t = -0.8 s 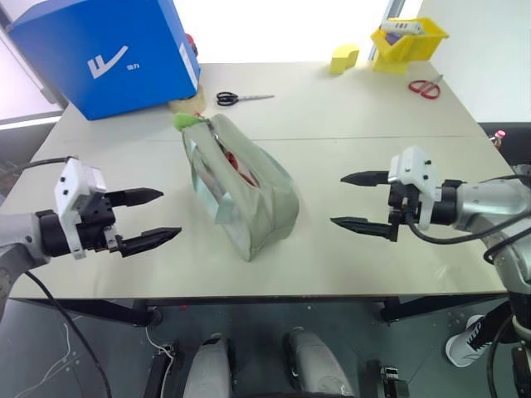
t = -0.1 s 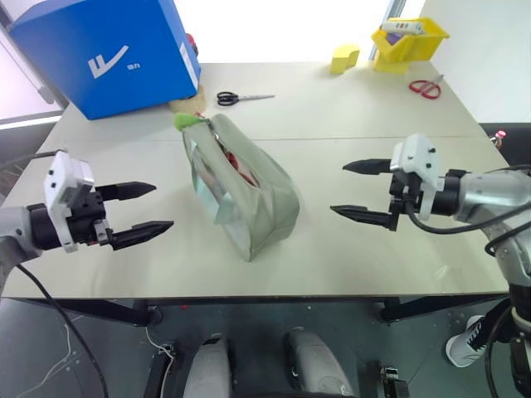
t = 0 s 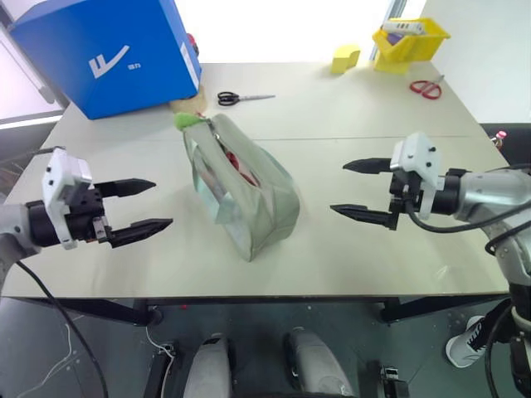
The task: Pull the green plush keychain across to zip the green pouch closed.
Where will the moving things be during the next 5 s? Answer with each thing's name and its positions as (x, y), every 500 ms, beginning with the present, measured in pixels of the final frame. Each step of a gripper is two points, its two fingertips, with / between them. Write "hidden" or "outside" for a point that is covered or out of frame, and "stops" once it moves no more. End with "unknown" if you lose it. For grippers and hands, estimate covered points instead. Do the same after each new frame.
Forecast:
green zippered pouch: (241, 187) (239, 187) (236, 187) (234, 188) (242, 185) (259, 178) stops
green plush keychain: (187, 121) (183, 121) (179, 120) (173, 122) (170, 135) (176, 164) (179, 165) (180, 165) (179, 167) (178, 167) (177, 156)
left gripper: (157, 184)/(173, 220) (158, 175)/(174, 211) (158, 170)/(172, 206) (156, 170)/(168, 206) (157, 169)/(169, 206) (157, 171)/(170, 208) (157, 173)/(170, 211) (161, 174)/(172, 213) (164, 169)/(175, 208) (168, 158)/(179, 192) (171, 151)/(177, 167)
right gripper: (342, 167)/(329, 206) (294, 133)/(276, 166) (238, 133)/(224, 154) (203, 166)/(199, 174) (228, 168)/(225, 174) (268, 166)/(264, 171) (267, 167)/(263, 174) (277, 149)/(277, 177) (303, 156)/(302, 183) (317, 166)/(313, 180) (317, 166)/(313, 175)

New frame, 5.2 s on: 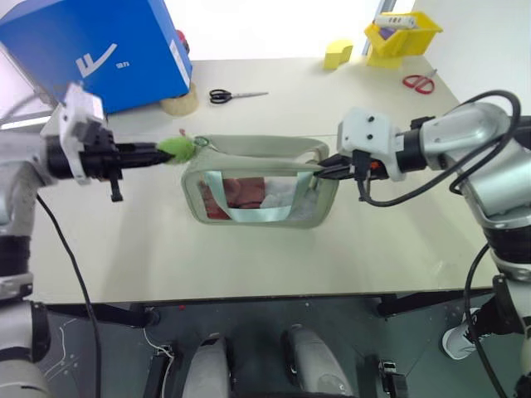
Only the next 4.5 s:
green zippered pouch: (260, 181) (255, 182) (254, 182) (252, 182) (258, 182) (261, 182) (266, 184) (266, 185) (268, 192) (270, 195)
green plush keychain: (177, 149) (260, 139) (261, 137) (261, 153) (265, 151) (265, 150) (272, 152) (357, 151) (378, 173) (385, 185)
left gripper: (172, 150)/(175, 156) (255, 140)/(259, 148) (254, 138)/(258, 148) (231, 125)/(239, 170) (191, 163)/(203, 186) (197, 172)/(204, 180) (201, 170)/(209, 179) (202, 171)/(209, 180) (201, 174)/(209, 183) (202, 177)/(209, 185)
right gripper: (317, 165)/(313, 174) (311, 166)/(307, 175) (310, 166)/(306, 175) (309, 166)/(304, 175) (313, 164)/(308, 174) (315, 95)/(311, 132) (270, 136)/(268, 159) (348, 145)/(345, 156) (371, 169)/(367, 177) (380, 182)/(376, 188)

